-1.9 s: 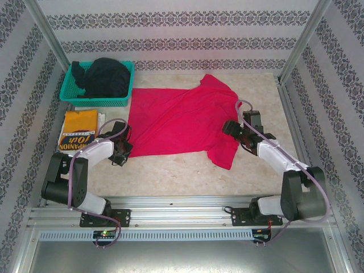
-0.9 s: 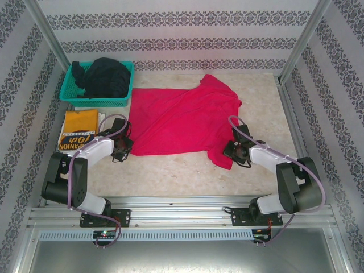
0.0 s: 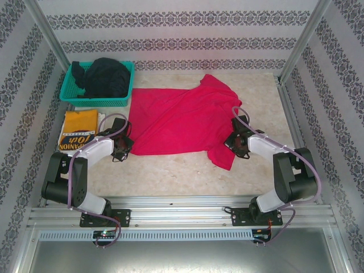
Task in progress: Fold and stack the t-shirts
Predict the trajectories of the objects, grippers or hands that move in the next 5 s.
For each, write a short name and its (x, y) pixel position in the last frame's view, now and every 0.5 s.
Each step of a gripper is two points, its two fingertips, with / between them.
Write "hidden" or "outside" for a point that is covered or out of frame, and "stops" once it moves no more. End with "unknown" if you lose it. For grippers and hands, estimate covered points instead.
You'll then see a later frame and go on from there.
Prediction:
red t-shirt: (187, 121) (187, 121) (187, 121) (187, 121) (187, 122) (188, 122) (188, 122) (188, 122) (189, 124) (192, 128) (192, 128)
robot's left gripper: (126, 150)/(126, 150) (126, 149)/(126, 149) (126, 148)/(126, 148) (126, 147)/(126, 147) (126, 146)/(126, 146) (125, 144)/(125, 144) (125, 144)/(125, 144) stops
robot's right gripper: (232, 147)/(232, 147) (242, 169)/(242, 169) (232, 143)/(232, 143) (232, 158)/(232, 158) (233, 160)/(233, 160) (236, 150)/(241, 155) (233, 154)/(237, 157) (233, 150)/(238, 152) (238, 158)/(238, 158) (232, 163)/(238, 169) (233, 167)/(233, 167)

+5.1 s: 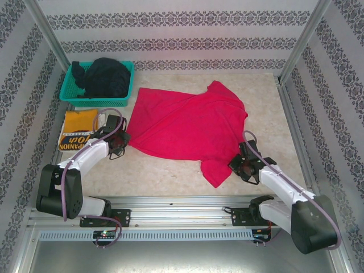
red t-shirt: (192, 128) (192, 129) (192, 125) (192, 124) (192, 125) (192, 125) (192, 125) (192, 125) (192, 125) (193, 126) (191, 120)
robot's left gripper: (123, 142)/(123, 142) (123, 139)/(123, 139) (127, 122)/(127, 122) (127, 122)/(127, 122) (127, 123)/(127, 123) (127, 124)/(127, 124) (127, 126)/(127, 126) (127, 126)/(127, 126) (127, 126)/(127, 126) (127, 124)/(127, 124) (124, 117)/(124, 117)
robot's right gripper: (233, 167)/(233, 167) (236, 166)/(236, 166) (241, 151)/(241, 151) (232, 156)/(239, 164) (220, 161)/(231, 166) (217, 162)/(229, 164) (219, 164)/(229, 164) (225, 163)/(228, 163) (228, 160)/(228, 160) (230, 167)/(230, 167) (235, 152)/(235, 152)

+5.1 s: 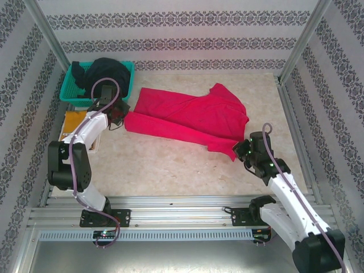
red t-shirt: (191, 118) (191, 117) (191, 117) (191, 117) (191, 116) (191, 116) (191, 116) (190, 118) (188, 128) (187, 131) (186, 131)
robot's left gripper: (124, 112)/(124, 112) (127, 103)/(127, 103) (126, 104)/(126, 104) (128, 104)/(128, 104) (131, 101)/(131, 101) (133, 100)/(134, 99) (140, 109)/(154, 100) (139, 127)/(153, 119) (129, 149)/(143, 140) (133, 147)/(147, 138) (128, 145)/(139, 133)
robot's right gripper: (236, 148)/(236, 148) (235, 137)/(235, 137) (235, 128)/(235, 128) (234, 128)/(234, 128) (235, 127)/(235, 127) (236, 125)/(237, 126) (222, 119)/(233, 124) (202, 133)/(211, 137) (205, 145)/(215, 149) (220, 142)/(229, 148) (236, 144)/(247, 150)

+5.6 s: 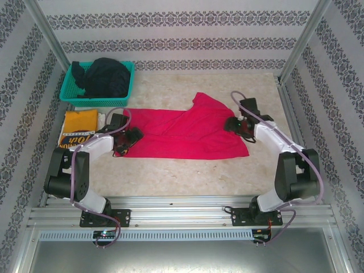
red t-shirt: (185, 131) (185, 135) (184, 139) stops
robot's left gripper: (127, 148)/(140, 137) (127, 150)/(140, 139) (122, 153)/(135, 142) (124, 121)/(132, 115) (119, 124)/(126, 119) (120, 123)/(125, 120) (123, 121)/(123, 121) (124, 122)/(124, 122) (124, 122)/(124, 122) (124, 122)/(124, 122) (122, 116)/(122, 116)
robot's right gripper: (228, 127)/(240, 131) (208, 139)/(219, 142) (209, 141)/(221, 145) (208, 134)/(219, 136) (208, 135)/(219, 138) (207, 135)/(219, 138) (210, 128)/(221, 131) (218, 103)/(226, 105) (213, 107)/(220, 107) (218, 112)/(218, 112) (220, 100)/(220, 100)

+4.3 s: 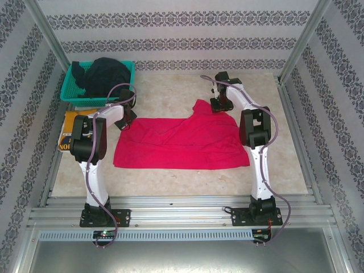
red t-shirt: (184, 140) (184, 139) (183, 139) (183, 140) (182, 145) (181, 148) (182, 149) (183, 150) (183, 150) (183, 150) (184, 145)
robot's left gripper: (124, 122)/(124, 122) (123, 120)/(123, 120) (121, 115)/(121, 115) (120, 121)/(120, 121) (118, 126)/(118, 125) (119, 129)/(119, 129) (120, 141)/(120, 140) (117, 135)/(133, 125) (126, 141)/(140, 133) (126, 142)/(139, 132) (127, 145)/(140, 135)
robot's right gripper: (216, 112)/(220, 111) (219, 109)/(219, 109) (222, 99)/(222, 99) (224, 113)/(224, 113) (230, 133)/(230, 133) (234, 141)/(234, 141) (230, 153)/(234, 153) (220, 130)/(230, 130) (226, 142)/(231, 143) (232, 140)/(242, 144) (226, 121)/(235, 126)

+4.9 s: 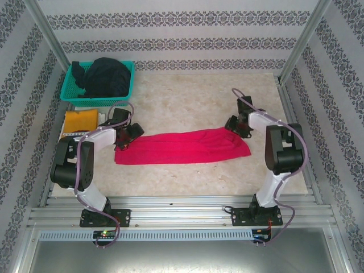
red t-shirt: (183, 147) (187, 135) (184, 135) (181, 134) (180, 133) (178, 131) (177, 131) (177, 131) (177, 131) (179, 133) (181, 127)
robot's left gripper: (127, 143)/(140, 133) (144, 151)/(156, 141) (127, 144)/(142, 135) (142, 142)/(149, 140) (157, 160)/(163, 158) (167, 161)/(178, 159) (141, 140)/(155, 132) (127, 132)/(142, 124) (127, 135)/(141, 126) stops
robot's right gripper: (228, 129)/(237, 133) (217, 94)/(225, 99) (224, 95)/(232, 100) (217, 115)/(221, 118) (201, 99)/(205, 102) (184, 92)/(191, 96) (192, 101)/(203, 101) (164, 166)/(169, 153) (166, 181)/(167, 168) (169, 176)/(169, 175) (176, 166)/(176, 165)

